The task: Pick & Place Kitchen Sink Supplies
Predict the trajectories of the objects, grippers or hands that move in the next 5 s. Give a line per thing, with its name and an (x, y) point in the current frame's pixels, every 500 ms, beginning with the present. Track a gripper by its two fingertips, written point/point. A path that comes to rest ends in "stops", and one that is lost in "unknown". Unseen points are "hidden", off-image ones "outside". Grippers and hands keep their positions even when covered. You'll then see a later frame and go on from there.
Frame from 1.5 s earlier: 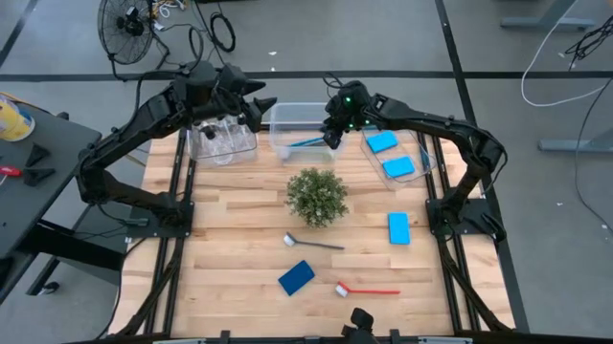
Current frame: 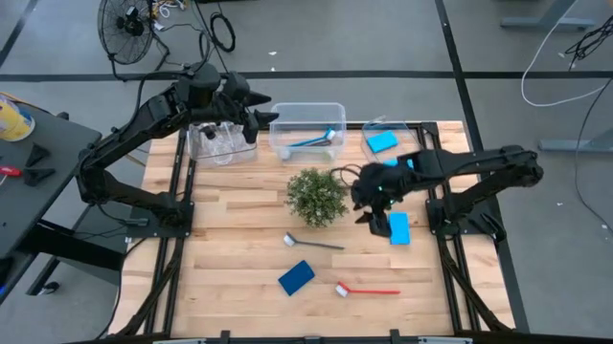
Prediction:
grey dish brush: (310, 243) (310, 243) (310, 243) (310, 243) (310, 243) (311, 245) (308, 248) (303, 245) (303, 212) (304, 178) (307, 151)
robot's left gripper: (271, 100)/(279, 115) (274, 106)/(280, 122) (279, 115)/(283, 133) (280, 118)/(285, 136) (278, 114)/(285, 132) (277, 114)/(285, 131) (277, 113)/(285, 131) (278, 112)/(286, 129) (279, 111)/(287, 128) (273, 125)/(279, 142) (255, 136)/(258, 155)
robot's right gripper: (356, 223)/(355, 211) (351, 251)/(351, 239) (344, 247)/(345, 236) (342, 245)/(343, 234) (334, 250)/(334, 239) (333, 251)/(333, 242) (334, 253)/(333, 252) (326, 253)/(326, 252) (323, 233)/(323, 232) (325, 193)/(325, 192) (328, 166)/(328, 166)

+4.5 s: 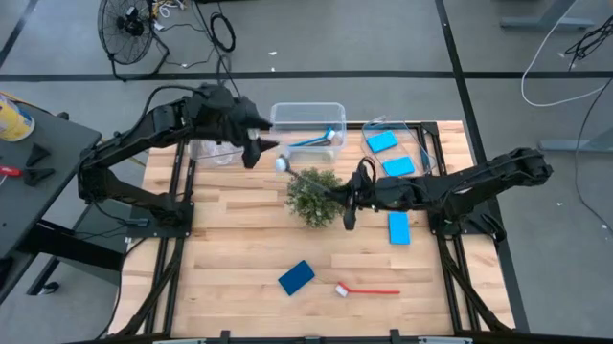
grey dish brush: (304, 178) (307, 151) (313, 126) (317, 113) (313, 124) (309, 134) (307, 139) stops
robot's left gripper: (273, 125)/(279, 142) (255, 136)/(258, 155) (252, 122)/(258, 140) (252, 111)/(260, 128) (249, 104)/(258, 121) (248, 103)/(258, 120) (248, 103)/(258, 119) (250, 102)/(260, 119) (264, 124)/(270, 141) (272, 169)/(273, 188) (280, 215)/(283, 235)
robot's right gripper: (325, 193)/(325, 192) (328, 166)/(328, 166) (335, 138)/(335, 137) (334, 121)/(334, 121) (325, 123)/(325, 121) (323, 124)/(327, 116) (324, 139)/(325, 127) (338, 173)/(338, 159) (350, 225)/(348, 210) (362, 243)/(359, 228) (371, 254)/(366, 239)

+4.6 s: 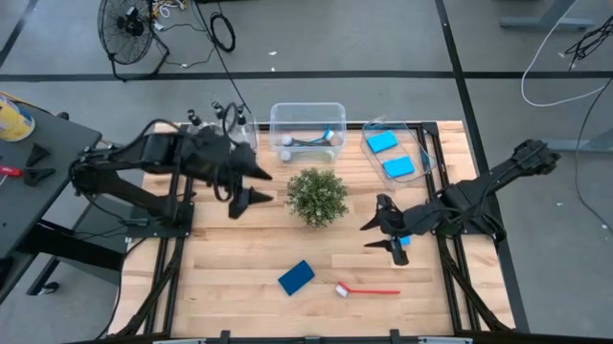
dark blue sponge: (296, 277) (296, 277) hidden hidden (296, 277) (296, 277) (295, 279) (302, 264) (314, 223) (322, 181) (323, 158)
robot's left gripper: (272, 177)/(273, 197) (283, 225)/(286, 245) (285, 264)/(294, 281) (285, 265)/(294, 281) (287, 265)/(297, 280) (291, 270)/(296, 277) (292, 274)/(293, 274) (295, 268)/(295, 269) (306, 222)/(306, 222) (315, 177)/(315, 177) (315, 156)/(315, 156)
robot's right gripper: (364, 246)/(361, 230) (372, 255)/(367, 240) (372, 255)/(367, 240) (371, 254)/(366, 238) (370, 250)/(366, 235) (370, 250)/(366, 235) (367, 251)/(363, 236) (360, 250)/(356, 233) (357, 237)/(352, 220) (345, 195)/(348, 176) (337, 165)/(344, 149)

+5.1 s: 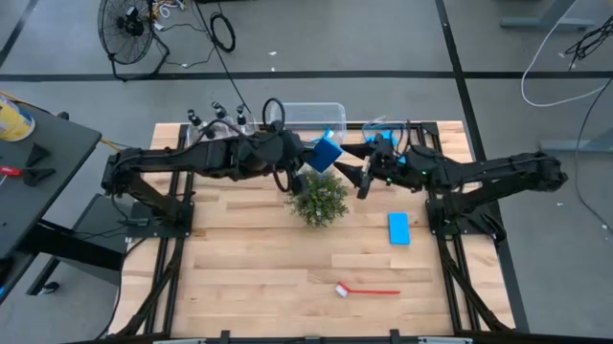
dark blue sponge: (323, 155) (319, 144) (318, 141) (318, 141) (319, 141) (332, 136) (359, 130) (384, 132) (395, 143) (394, 154) (393, 158)
robot's left gripper: (314, 152)/(314, 152) (310, 141)/(310, 141) (309, 137)/(309, 137) (310, 140)/(311, 141) (309, 135)/(313, 142) (300, 120)/(310, 132) stops
robot's right gripper: (334, 163)/(340, 147) (322, 150)/(328, 137) (324, 142)/(327, 135) (326, 138)/(326, 138) (326, 139)/(326, 139) (335, 129)/(335, 129) (363, 128)/(363, 127) (387, 128)/(387, 127) (395, 140)/(399, 136) (388, 147)/(400, 137) (394, 152)/(405, 142)

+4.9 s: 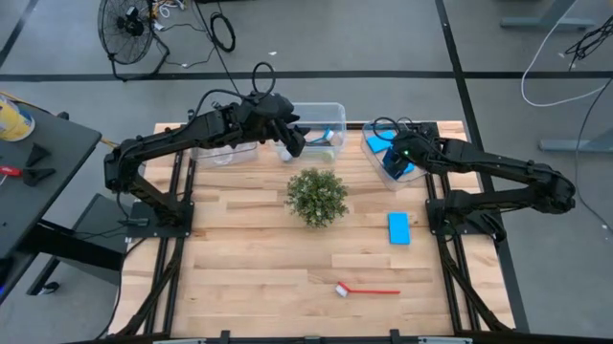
robot's right gripper: (393, 152)/(404, 141) (391, 149)/(402, 139) (389, 168)/(393, 154) (407, 211)/(407, 198) (404, 231)/(408, 220) (395, 227)/(407, 223) (395, 222)/(407, 220) (391, 220)/(403, 218) (382, 231)/(382, 219) (383, 222)/(389, 212) (388, 223)/(393, 214)

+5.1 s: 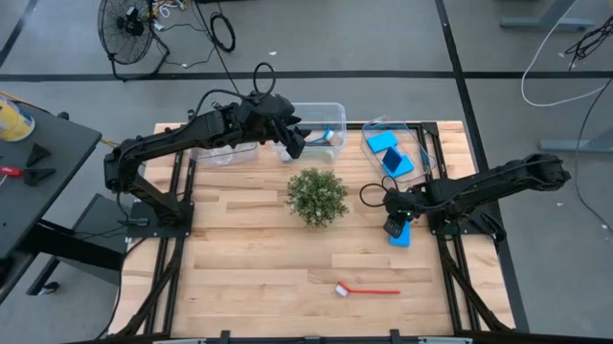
light blue sponge: (400, 230) (401, 230) (399, 232) (399, 232) (399, 232) (400, 233) (397, 236) (387, 233) (379, 204) (390, 165) (401, 127)
robot's right gripper: (388, 222)/(393, 215) (391, 217)/(391, 217) (382, 215)/(382, 215) (381, 217)/(384, 213) (384, 224)/(393, 212) (388, 223)/(394, 215) (391, 221)/(391, 221) (383, 217)/(383, 217) (376, 185)/(376, 185) (395, 130)/(395, 130) (415, 100)/(415, 100)

